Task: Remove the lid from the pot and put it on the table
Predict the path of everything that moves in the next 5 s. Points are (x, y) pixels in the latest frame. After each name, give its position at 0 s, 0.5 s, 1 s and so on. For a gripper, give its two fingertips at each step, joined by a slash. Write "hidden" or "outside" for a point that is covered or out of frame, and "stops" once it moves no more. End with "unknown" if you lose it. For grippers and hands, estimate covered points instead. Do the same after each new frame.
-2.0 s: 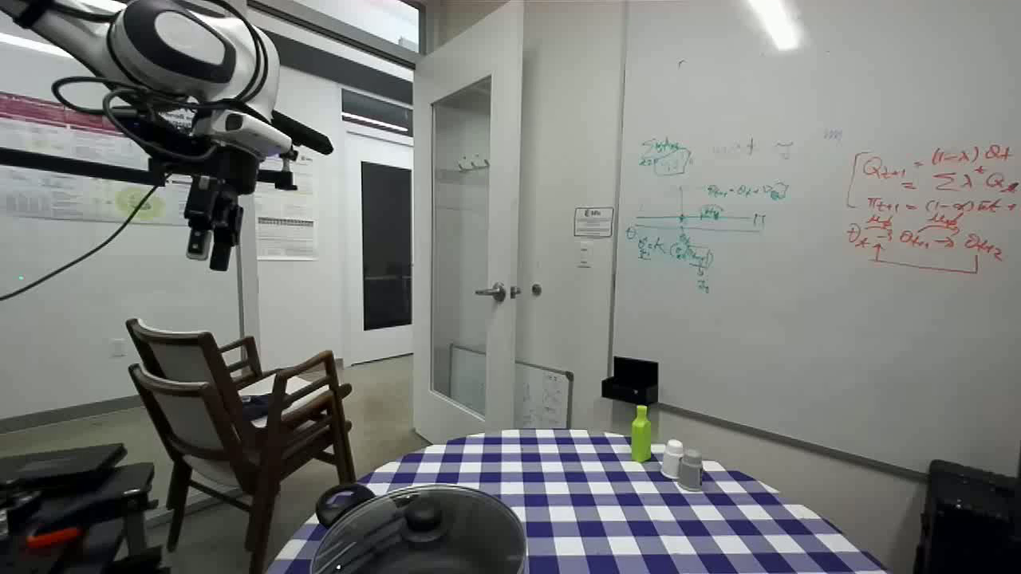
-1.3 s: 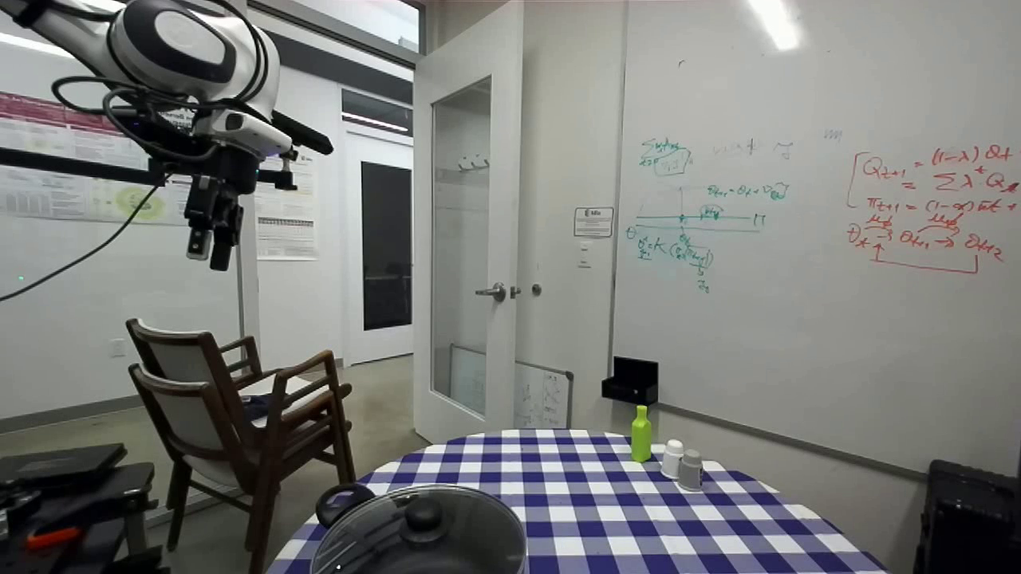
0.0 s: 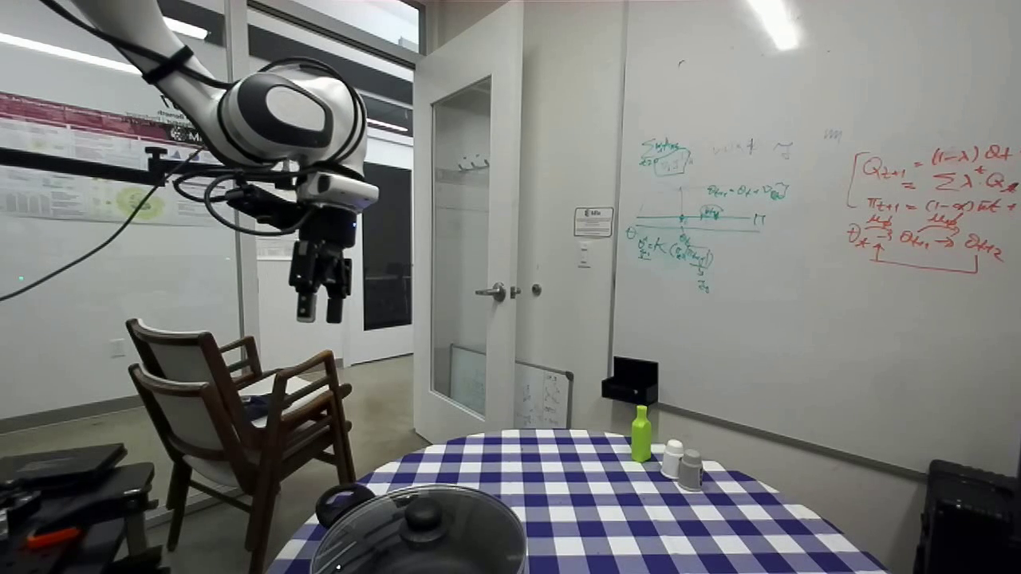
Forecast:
glass lid with black knob: (420, 541) (420, 541) (420, 541) (420, 541) (420, 541) (420, 541) (420, 541) (420, 541) (419, 541) (419, 539) (426, 509)
gripper: (310, 322)/(336, 323) (362, 337)/(384, 335) (408, 366)/(424, 356) (416, 434)/(430, 413) (398, 494)/(415, 465) (393, 519)/(412, 486) (401, 529)/(419, 494) (413, 529)/(429, 494) (417, 530)/(426, 510) (417, 530)/(425, 510) (429, 495)/(434, 478)

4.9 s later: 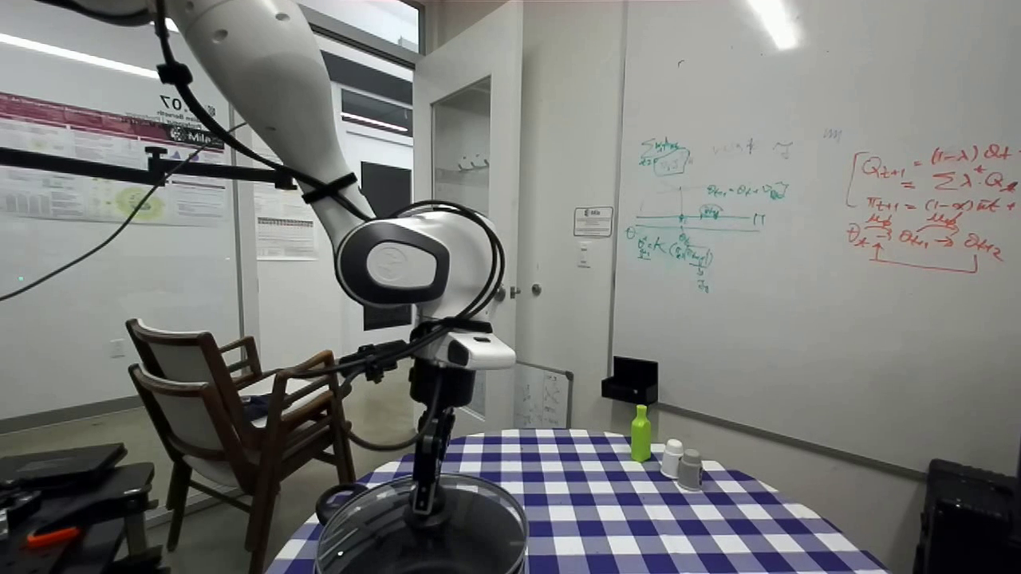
glass lid with black knob: (423, 529) (433, 453) (389, 400) (355, 400) (375, 419) (400, 438) (428, 454) (437, 473) (431, 484) (423, 490) (421, 492)
gripper: (423, 513)/(429, 495) (437, 427)/(438, 417) (390, 375)/(392, 371) (353, 375)/(360, 372) (368, 400)/(377, 396) (396, 418)/(404, 413) (428, 436)/(433, 429) (437, 455)/(442, 446) (427, 477)/(433, 467) (417, 481)/(423, 470) (418, 475)/(428, 458)

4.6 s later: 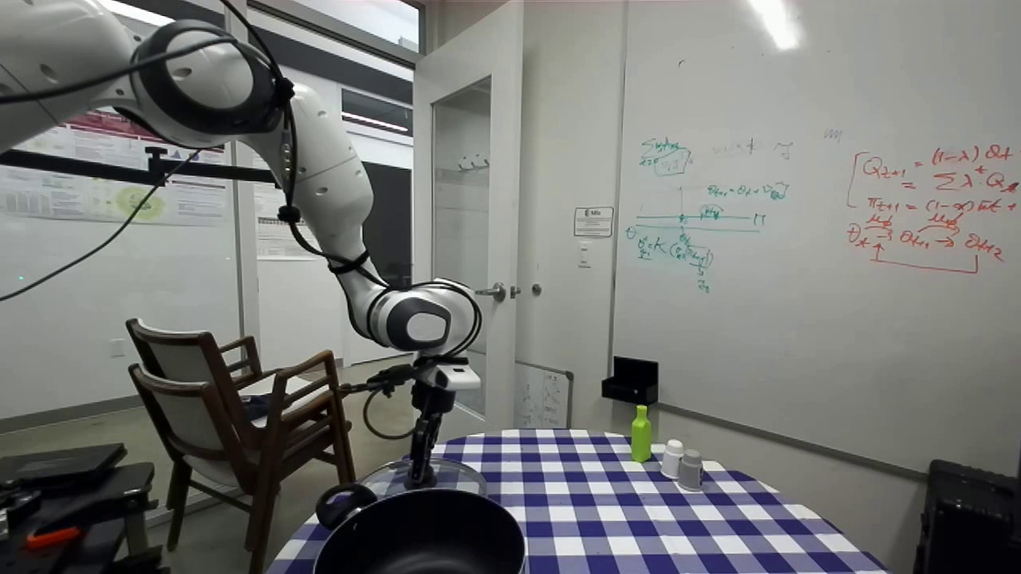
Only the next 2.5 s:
gripper: (417, 481)/(423, 470) (419, 471)/(430, 453) (425, 421)/(434, 404) (414, 358)/(421, 348) (374, 308)/(384, 305) (348, 294)/(362, 291)

